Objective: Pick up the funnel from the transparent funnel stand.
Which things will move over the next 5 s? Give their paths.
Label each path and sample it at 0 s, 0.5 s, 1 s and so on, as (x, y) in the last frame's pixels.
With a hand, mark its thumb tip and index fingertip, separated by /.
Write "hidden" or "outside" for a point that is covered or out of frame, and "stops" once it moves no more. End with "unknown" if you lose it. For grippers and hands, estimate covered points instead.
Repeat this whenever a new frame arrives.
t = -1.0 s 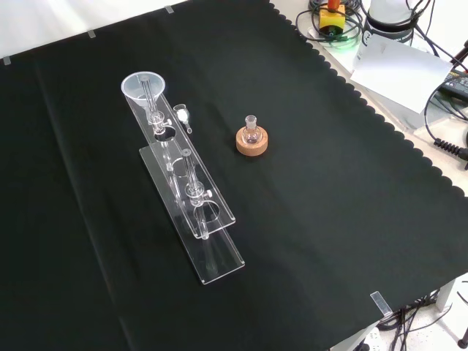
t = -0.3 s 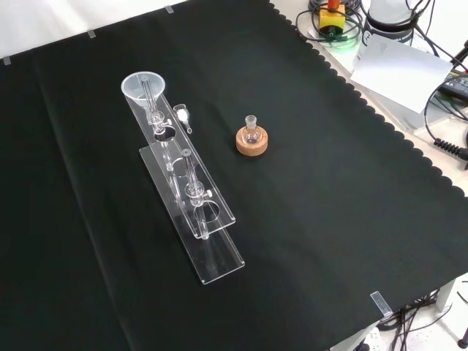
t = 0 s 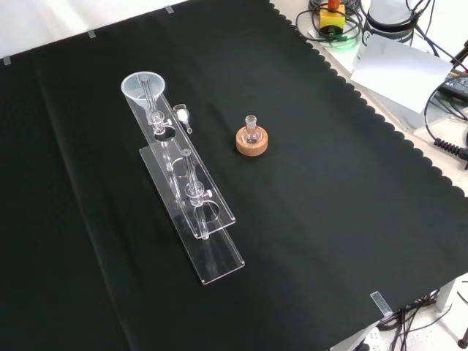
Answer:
translucent plastic funnel: (143, 91) (143, 91) (143, 91) (143, 91) (143, 91) (143, 91) (143, 91) (143, 91) (145, 90) (146, 90) (149, 82)
white robot hand: outside outside outside outside (178, 48)/(119, 40) (172, 67)/(107, 64) (176, 80)/(108, 83) (179, 86)/(110, 91) (179, 87)/(115, 94) (178, 88)/(119, 97) (179, 84)/(124, 93)

